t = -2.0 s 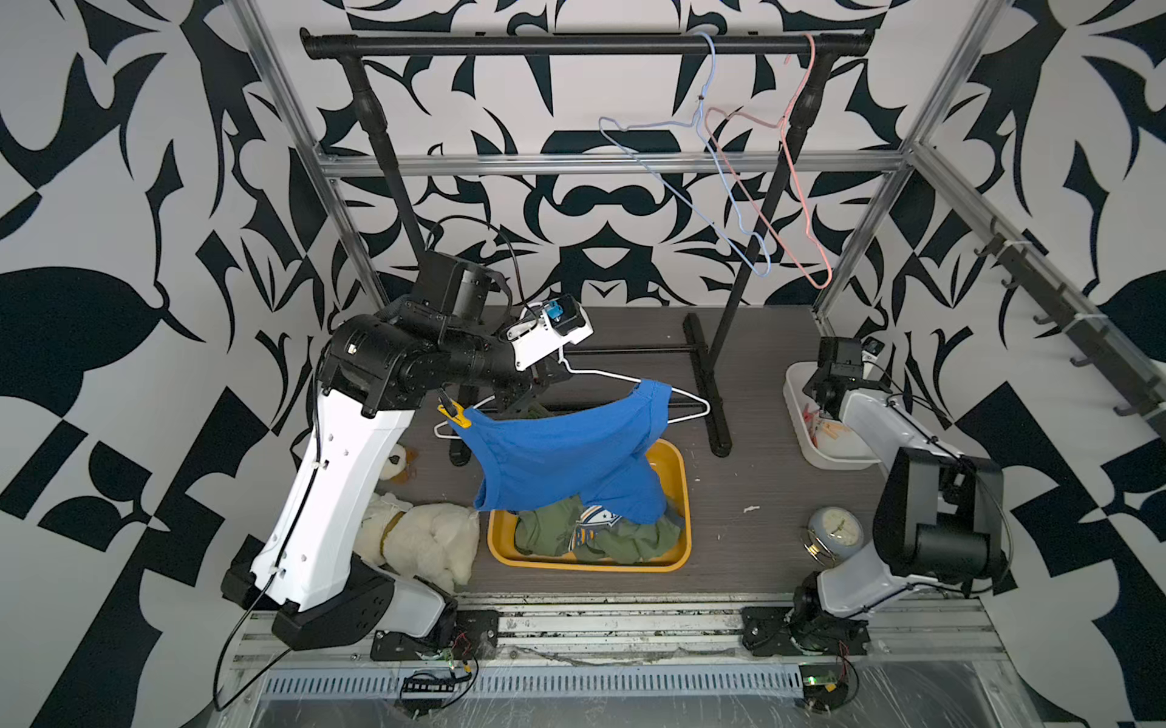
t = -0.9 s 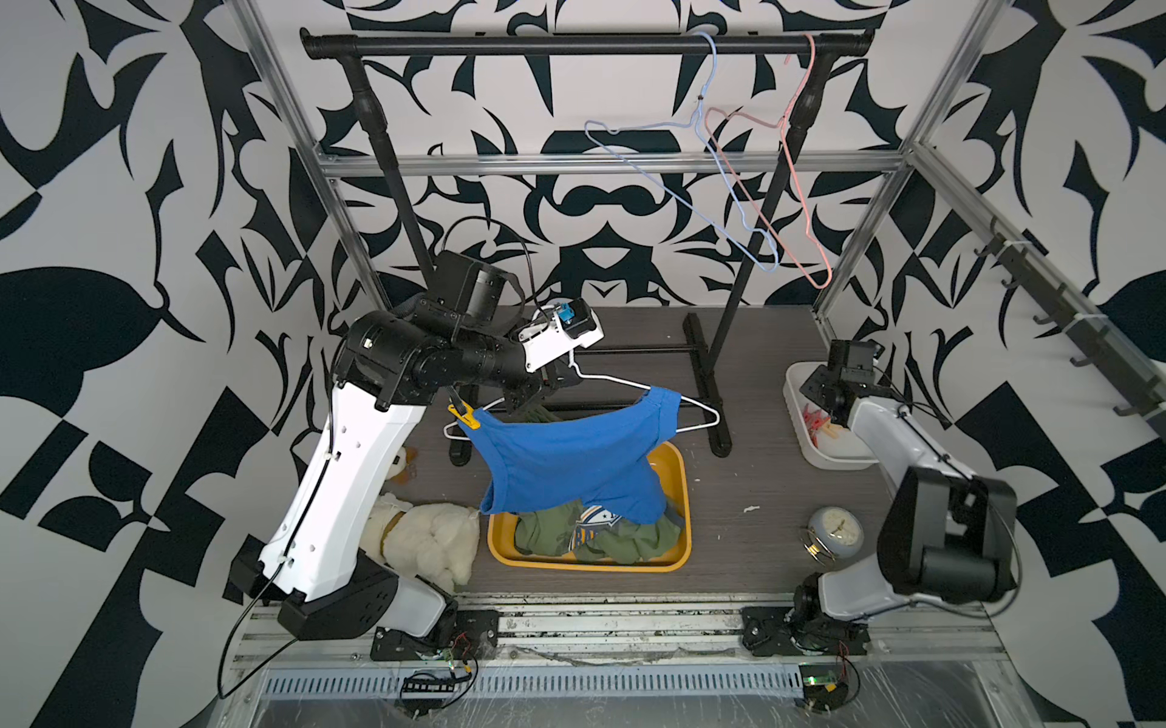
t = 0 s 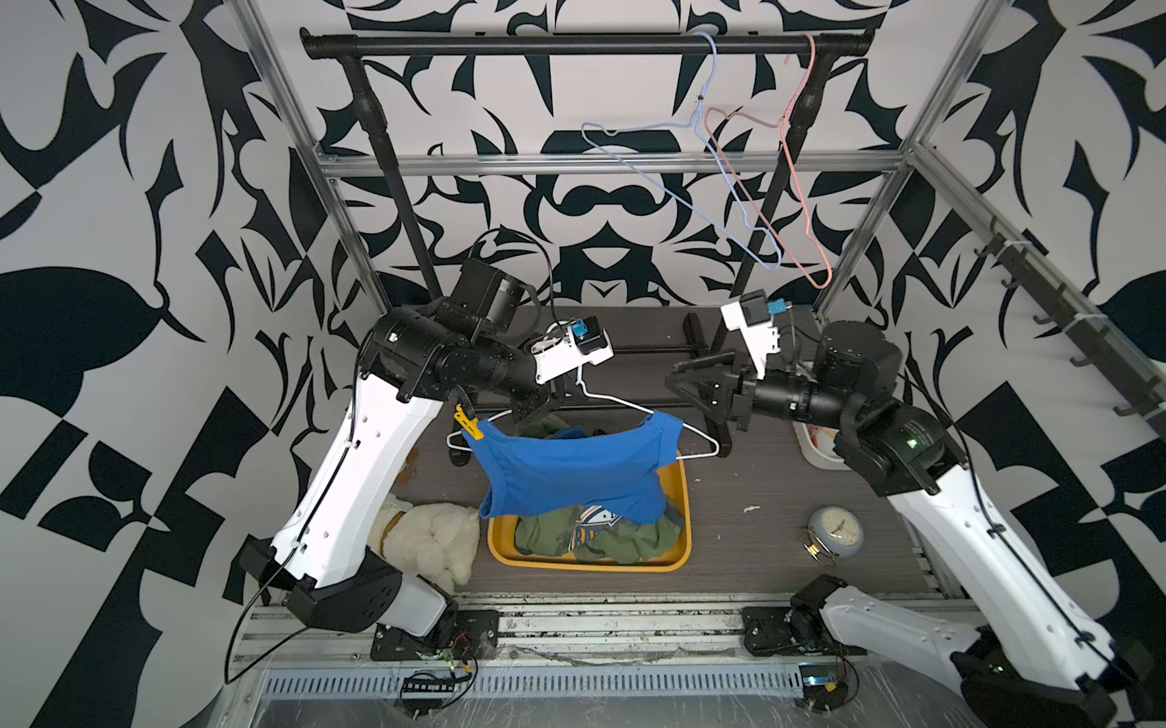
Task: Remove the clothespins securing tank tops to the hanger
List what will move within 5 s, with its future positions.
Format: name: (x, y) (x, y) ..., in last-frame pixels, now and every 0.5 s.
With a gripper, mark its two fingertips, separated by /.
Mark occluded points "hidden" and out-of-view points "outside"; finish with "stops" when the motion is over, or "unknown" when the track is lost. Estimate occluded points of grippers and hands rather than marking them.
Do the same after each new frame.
white wire hanger: (583, 417) (581, 417) (588, 417) (592, 415) (601, 408) (638, 399) (649, 408) (656, 414) stops
blue tank top: (578, 468) (574, 470) (578, 471) (581, 470) (592, 470) (616, 460) (625, 466) (631, 469) stops
yellow clothespin: (468, 424) (466, 420) (472, 419) (483, 402) hidden (536, 389) (545, 404) (545, 412) stops
left gripper: (581, 388)/(581, 395) (581, 388)/(581, 395) (588, 386)/(588, 393) (590, 380)/(587, 399) (563, 377)/(552, 402) (539, 386)/(534, 402) (547, 396)/(542, 415) (561, 399)/(552, 422) (570, 400)/(559, 423) stops
right gripper: (674, 366)/(665, 382) (649, 402)/(643, 424) (636, 404)/(632, 417) (632, 409)/(630, 417) (641, 406)/(639, 413) (676, 402)/(674, 409) (689, 411)/(687, 419) (696, 417)/(695, 424) stops

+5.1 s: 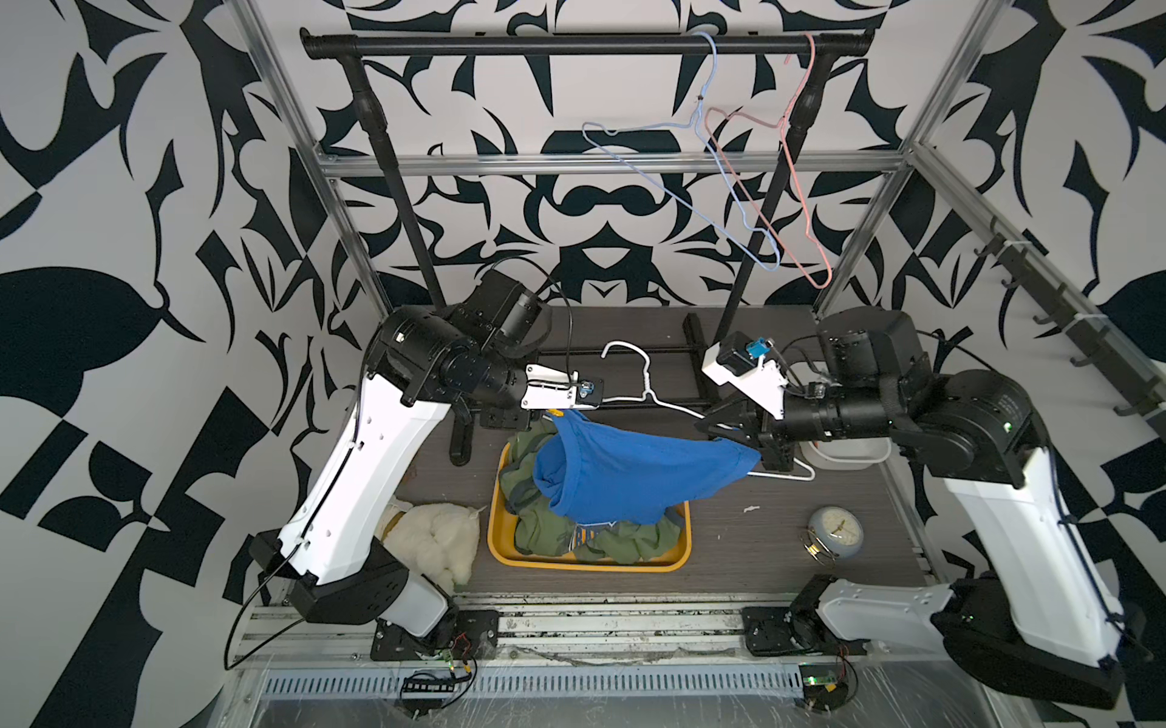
white wire hanger: (663, 417) (657, 410) (652, 404) (646, 400) (635, 403) (607, 422) (591, 447) (595, 457) stops
blue tank top: (634, 470) (632, 469) (630, 468) (627, 467) (623, 468) (608, 475) (592, 483) stops
yellow clothespin: (556, 413) hidden hidden hidden hidden (555, 412) (568, 407) (589, 396) (611, 382) (641, 328) (654, 306)
left gripper: (574, 406)/(567, 420) (568, 407)/(564, 418) (562, 408)/(560, 415) (554, 413)/(552, 420) (551, 412)/(550, 419) (547, 407)/(547, 416) (555, 403)/(555, 412) (577, 393)/(577, 402) (600, 380)/(600, 389) (629, 331)/(630, 340) (640, 310)/(642, 319)
right gripper: (701, 419)/(700, 426) (697, 412)/(695, 419) (692, 405)/(690, 413) (684, 399)/(682, 407) (673, 400)/(671, 407) (643, 413)/(641, 420) (615, 427)/(614, 435) (624, 414)/(622, 427) (658, 368)/(648, 381) (685, 336)/(680, 352) (691, 298)/(684, 311)

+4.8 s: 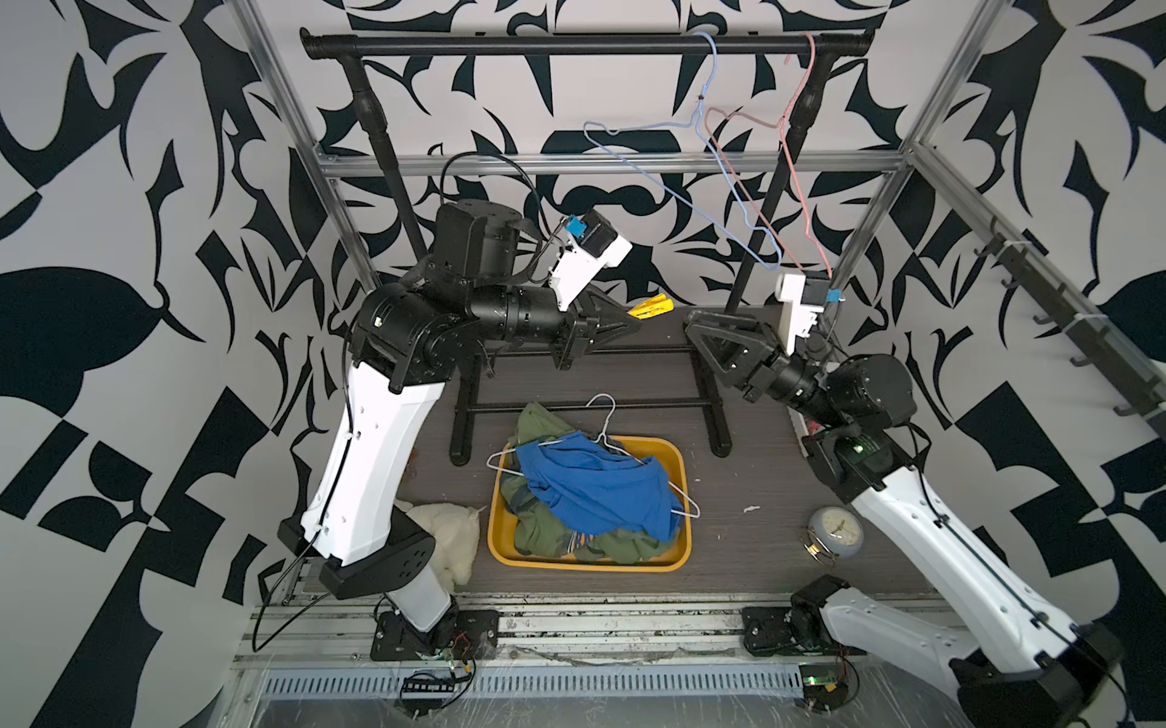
yellow clothespin: (650, 308) (658, 304) (663, 304) (664, 302) (667, 299) (666, 300) (688, 319) (751, 373) hidden hidden hidden
left gripper: (638, 311)/(639, 320) (643, 308)/(645, 317) (651, 307)/(652, 317) (653, 305)/(655, 314) (654, 303)/(658, 315) (646, 300)/(658, 328) (610, 303)/(628, 329) (532, 304)/(548, 311) (525, 331)/(542, 337) (528, 344)/(544, 349) (533, 348)/(549, 354)
right gripper: (691, 313)/(685, 328) (692, 280)/(683, 293) (695, 280)/(688, 291) (687, 281)/(682, 295) (672, 281)/(672, 295) (672, 283)/(672, 295) (697, 305)/(696, 316) (754, 362)/(754, 377) (794, 384)/(798, 394) (805, 397)/(811, 406) (803, 394)/(814, 407)

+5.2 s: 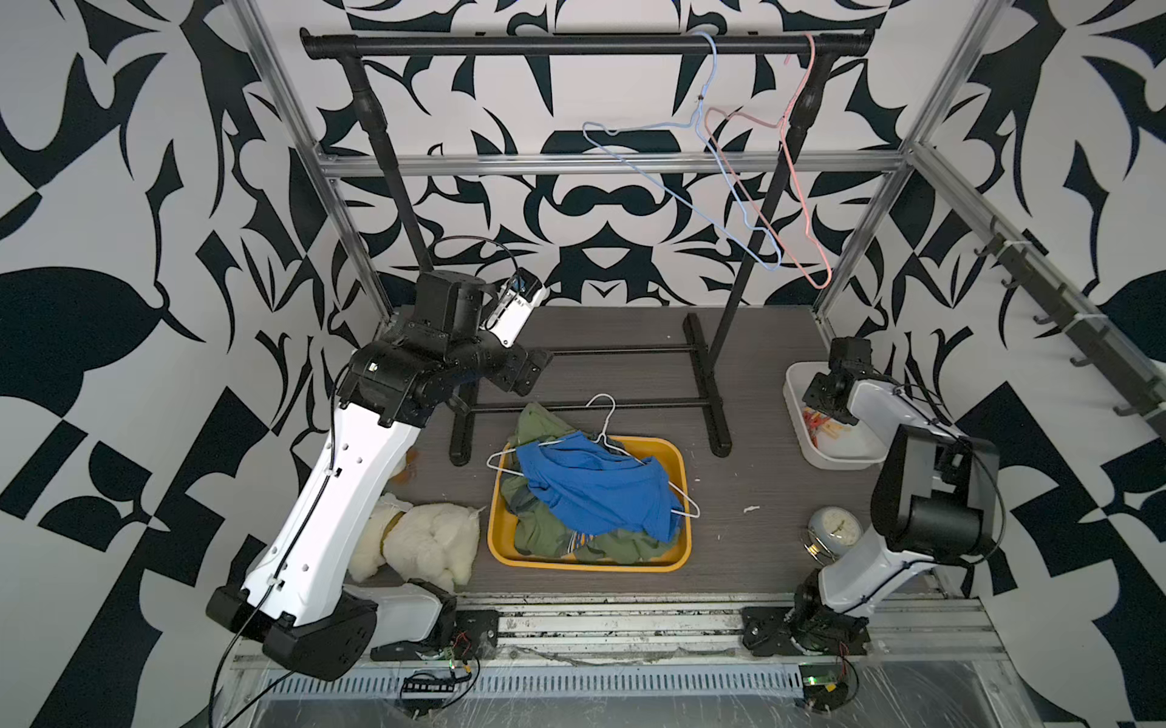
white wire hanger: (596, 464) (596, 464) (596, 464) (596, 464) (595, 464) (593, 463) (593, 446) (591, 413) (582, 404) (574, 394) (568, 391)
blue tank top: (598, 488) (598, 488) (598, 488) (598, 488) (598, 488) (598, 489) (599, 486) (601, 476) (596, 469) (590, 462) (586, 460)
left gripper: (534, 349)/(550, 355) (532, 349)/(549, 355) (537, 360)/(552, 369) (543, 375)/(557, 387) (545, 381)/(557, 394) (545, 382)/(557, 394) (542, 382)/(554, 395) (539, 378)/(552, 389) (545, 370)/(560, 382) (546, 372)/(561, 391) (542, 375)/(556, 391)
right gripper: (803, 391)/(816, 406) (803, 381)/(806, 397) (706, 389)/(707, 404) (626, 409)/(626, 423) (605, 413)/(605, 425) (596, 412)/(596, 421) (591, 396)/(591, 403) (588, 362)/(588, 369) (576, 353)/(576, 360) (571, 342)/(571, 349) (568, 339)/(568, 348)

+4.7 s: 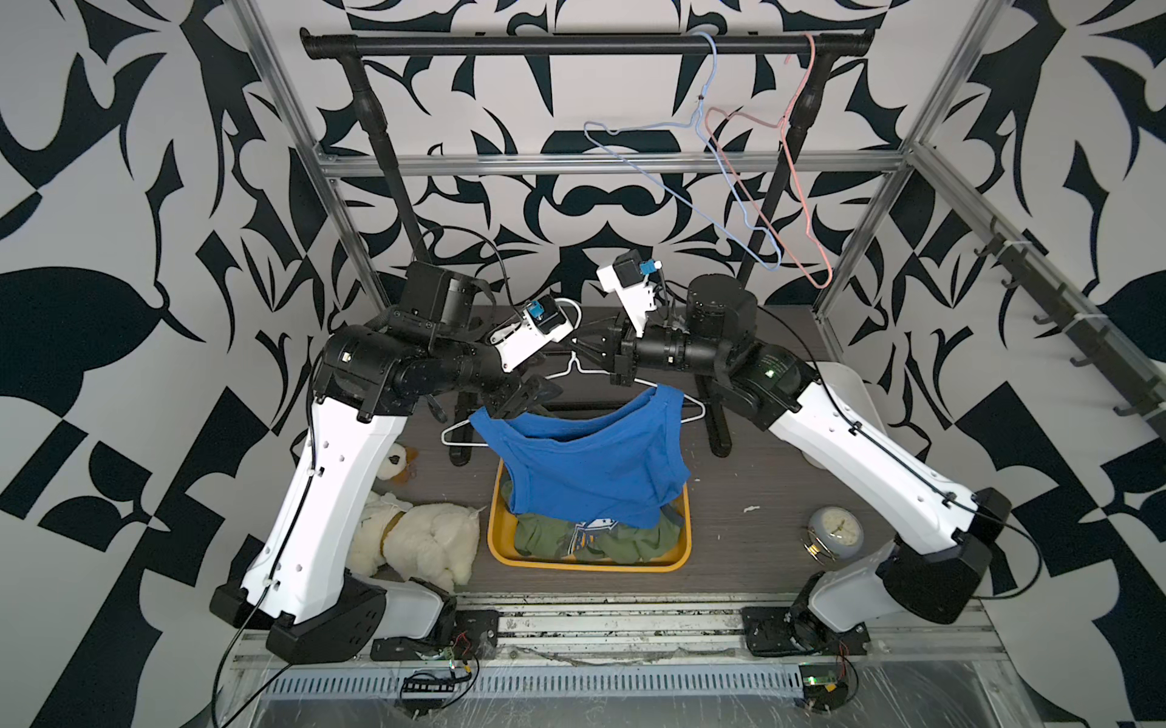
white wire hanger: (572, 391) (565, 391) (556, 390) (549, 382) (551, 368) (556, 359) (563, 357) (565, 359) (565, 361) (561, 369) (553, 379)
blue tank top: (588, 460) (584, 460) (577, 460) (573, 455) (575, 446) (579, 440) (584, 439) (585, 439) (593, 436) (598, 434) (601, 431)
left gripper: (545, 373)/(561, 393) (540, 377)/(552, 390) (535, 378)/(542, 386) (531, 372)/(535, 380) (532, 361)/(535, 368) (537, 351)/(541, 359) (545, 350)/(549, 357) (547, 349)/(550, 357) (540, 354)/(543, 361) (530, 363)/(533, 371) (517, 374)/(521, 381)
right gripper: (570, 339)/(570, 346) (567, 339)/(567, 349) (589, 324)/(582, 340) (642, 317)/(623, 336) (672, 341)/(654, 356) (669, 342)/(652, 357) (650, 344)/(643, 355) (656, 346)/(652, 353) (673, 349)/(669, 356) (690, 351)/(687, 359) (706, 350)/(702, 357)

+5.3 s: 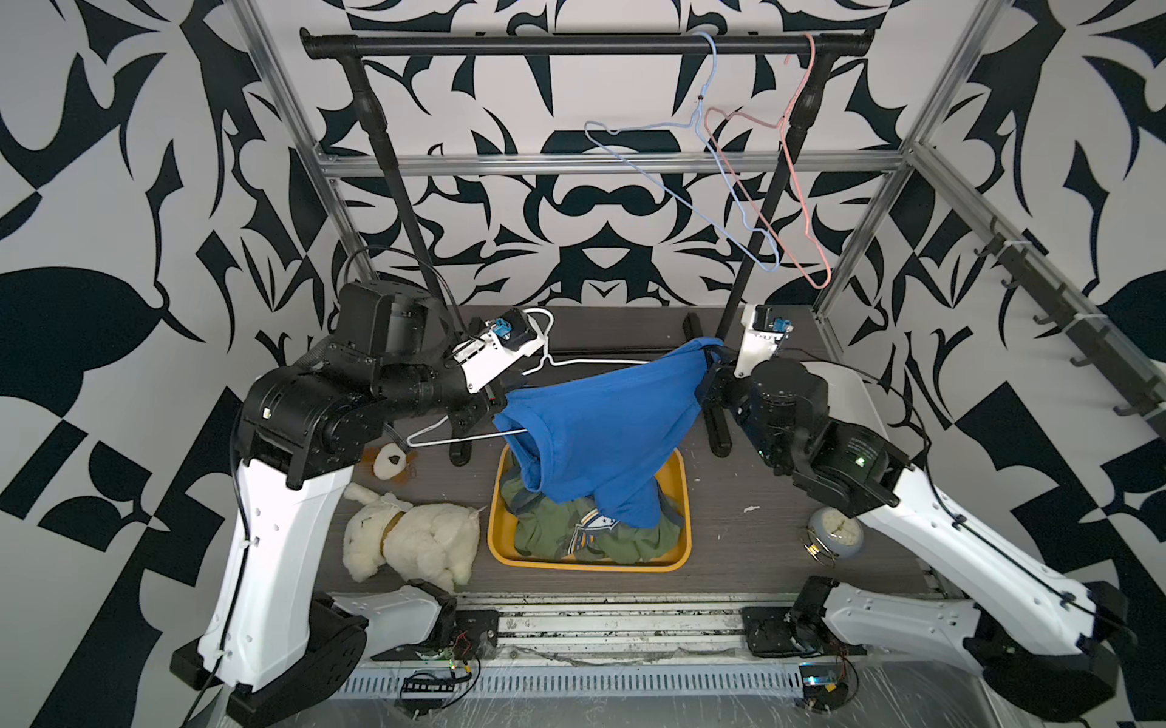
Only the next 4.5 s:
white wire hanger: (548, 379) (552, 355) (570, 334) (590, 312) (605, 286) (578, 324) (567, 332) (558, 369) (554, 414) (557, 428)
blue tank top: (603, 428) (595, 431) (586, 438) (573, 446) (548, 490) (567, 484) (576, 483) stops
left gripper: (512, 375)/(516, 382) (518, 350)/(522, 357) (540, 326)/(544, 333) (561, 302)/(564, 309) (572, 273)/(576, 280) (552, 313)/(556, 320) (541, 322)/(545, 329) (538, 357)/(541, 364) (539, 396)/(542, 403) (545, 406)/(547, 413)
right gripper: (712, 348)/(709, 355) (693, 364)/(690, 372) (653, 393)/(651, 401) (598, 426)/(597, 435) (556, 462)/(556, 471) (612, 444)/(612, 453) (652, 449)/(652, 458) (670, 443)/(680, 463) (692, 437)/(708, 459) (681, 446)/(696, 464)

